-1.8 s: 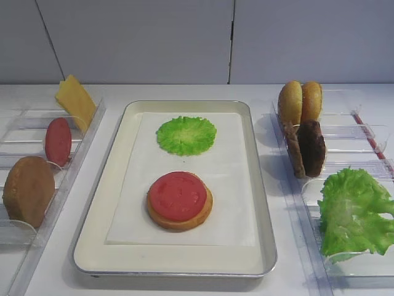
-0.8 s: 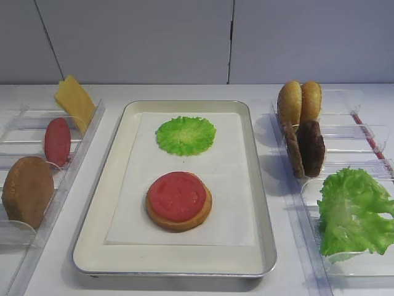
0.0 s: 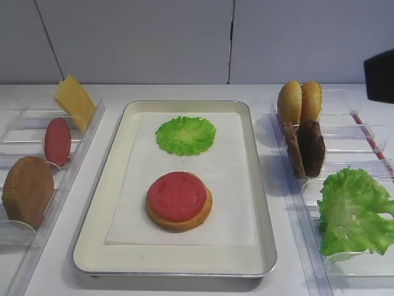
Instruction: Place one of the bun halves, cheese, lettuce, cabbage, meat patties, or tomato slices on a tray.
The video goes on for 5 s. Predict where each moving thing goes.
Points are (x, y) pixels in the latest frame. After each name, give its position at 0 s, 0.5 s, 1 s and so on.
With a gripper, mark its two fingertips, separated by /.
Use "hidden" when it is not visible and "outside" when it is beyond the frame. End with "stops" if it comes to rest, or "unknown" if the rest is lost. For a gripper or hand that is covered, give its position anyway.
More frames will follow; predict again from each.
brown meat patty: (294, 150) (294, 150) (294, 150) (294, 150) (294, 150) (294, 150) (294, 150) (294, 150) (296, 150) (295, 145) (291, 136)
robot's right gripper: (381, 67)/outside (272, 98)/(302, 78) (257, 100)/(296, 89) (253, 109)/(291, 99) (259, 123)/(296, 113) (264, 132)/(302, 125) (268, 137)/(297, 132) (273, 139)/(301, 133) (280, 139)/(294, 136) (290, 138)/(299, 136) (282, 122)/(291, 120)

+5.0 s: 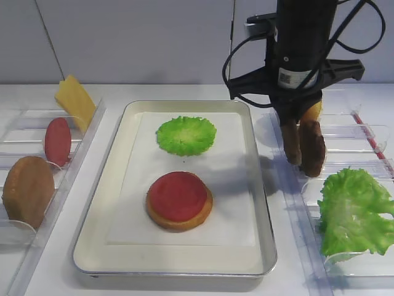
brown meat patty: (291, 136) (297, 103) (274, 119) (244, 148) (213, 176) (197, 173) (181, 176) (174, 177) (175, 179) (179, 183) (182, 188)
robot's right gripper: (282, 122)/(291, 120) (290, 85)/(301, 84) (316, 104)/(329, 104) (285, 180)/(295, 182) (213, 174)/(221, 177) (208, 164)/(212, 170) (186, 148)/(190, 153) (189, 158)/(192, 164) (190, 162)/(194, 167) (187, 159)/(197, 173) (188, 168)/(204, 180)

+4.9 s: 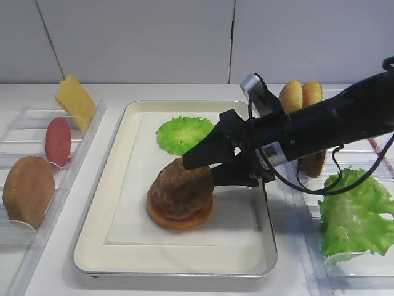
robot's right gripper: (187, 163)/(202, 177) (193, 168)/(212, 175) (208, 160)/(226, 162) (281, 45)/(308, 36) outside outside stops

